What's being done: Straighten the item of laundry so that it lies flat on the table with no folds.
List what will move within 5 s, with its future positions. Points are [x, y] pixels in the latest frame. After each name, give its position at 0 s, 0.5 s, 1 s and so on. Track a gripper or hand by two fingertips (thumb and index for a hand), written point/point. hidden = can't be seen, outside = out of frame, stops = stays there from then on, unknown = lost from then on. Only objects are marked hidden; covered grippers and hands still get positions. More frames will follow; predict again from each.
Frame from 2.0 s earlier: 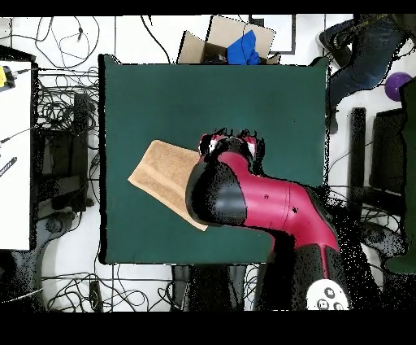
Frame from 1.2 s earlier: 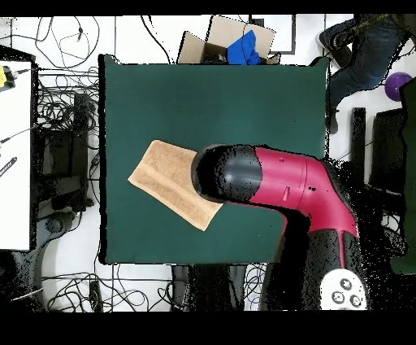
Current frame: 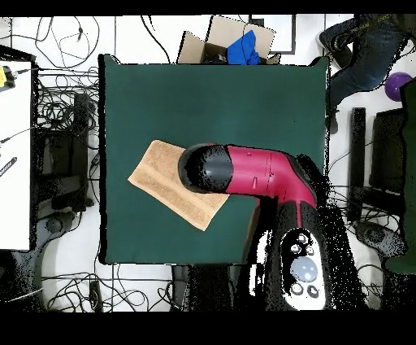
gripper: [217, 156]/[231, 156] [210, 156]/[224, 156] [206, 155]/[219, 156] [209, 155]/[223, 156] [212, 158]/[226, 159] [218, 159]/[232, 161] [223, 162]/[236, 164] [221, 165]/[234, 168] stops

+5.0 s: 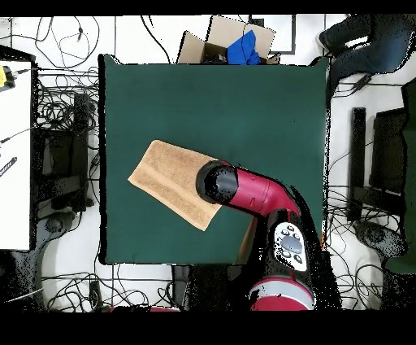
human hand on the left: outside [380, 41]/[374, 46] outside outside outside outside outside outside [358, 60]/[352, 65] outside outside
human hand on the right: outside outside outside outside outside outside outside outside [356, 70]/[358, 77] [334, 146]/[334, 155] [321, 218]/[323, 227]
gripper: [222, 168]/[235, 171] [222, 168]/[235, 171] [223, 168]/[235, 171] [232, 163]/[245, 166] [242, 161]/[254, 165] [236, 166]/[248, 170] [230, 166]/[242, 169] [226, 163]/[238, 167] [210, 174]/[223, 176] [207, 191]/[220, 194] [221, 196]/[234, 199]

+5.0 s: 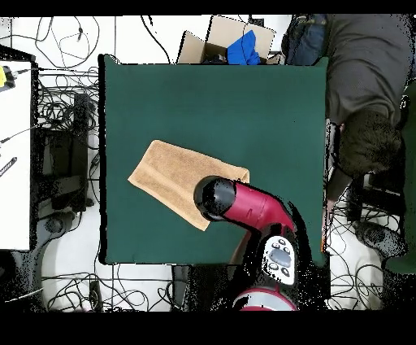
orange plastic item: [315, 243] [326, 230] [350, 128] [406, 102] hidden hidden hidden hidden hidden hidden hidden
human hand on the right: [321, 218]/[323, 227] [327, 210]/[331, 218] [361, 115]/[367, 121] outside outside [382, 65]/[378, 72] outside outside outside outside outside
gripper: [221, 196]/[234, 199] [232, 187]/[243, 191] [239, 174]/[251, 179] [240, 176]/[251, 183] [234, 185]/[244, 192] [224, 191]/[234, 198] [222, 185]/[231, 193] [218, 178]/[227, 185] [217, 175]/[226, 182] [216, 175]/[226, 182] [212, 175]/[222, 181]

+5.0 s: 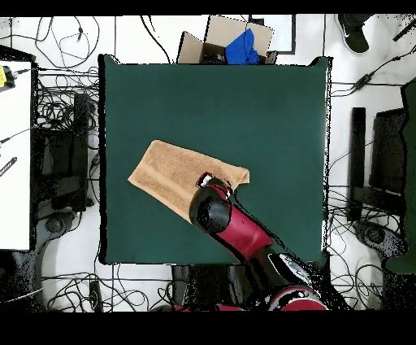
gripper: [212, 174]/[222, 181] [216, 180]/[227, 186] [222, 184]/[232, 191] [232, 189]/[242, 197] [234, 194]/[243, 201] [231, 187]/[241, 193] [227, 183]/[237, 189] [224, 178]/[235, 184] [225, 173]/[235, 179] [224, 174]/[234, 181] [220, 178]/[230, 184]

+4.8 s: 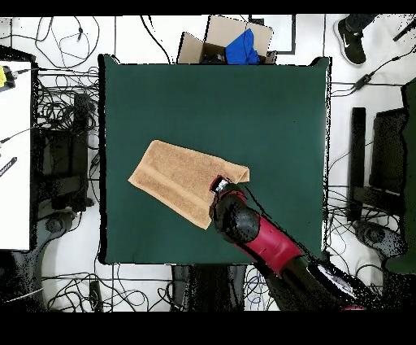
gripper: [221, 177]/[232, 183] [216, 180]/[226, 186] [212, 184]/[221, 190] [213, 184]/[223, 189] [220, 181]/[230, 187] [223, 184]/[234, 190] [227, 186]/[238, 191] [235, 184]/[246, 190] [240, 187]/[250, 193] [236, 182]/[246, 188] [233, 178]/[243, 184]

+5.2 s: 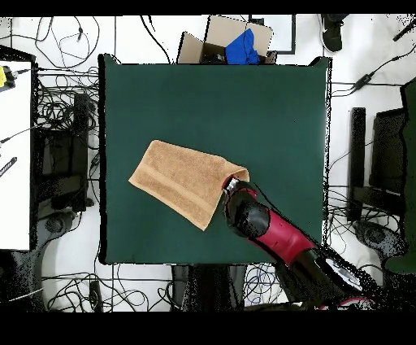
gripper: [232, 176]/[242, 181] [226, 170]/[236, 175] [219, 169]/[230, 174] [217, 169]/[227, 175] [210, 175]/[221, 179] [214, 182]/[225, 187] [225, 183]/[236, 188] [234, 184]/[245, 189] [237, 187]/[246, 193] [232, 184]/[242, 190] [228, 180]/[238, 185]

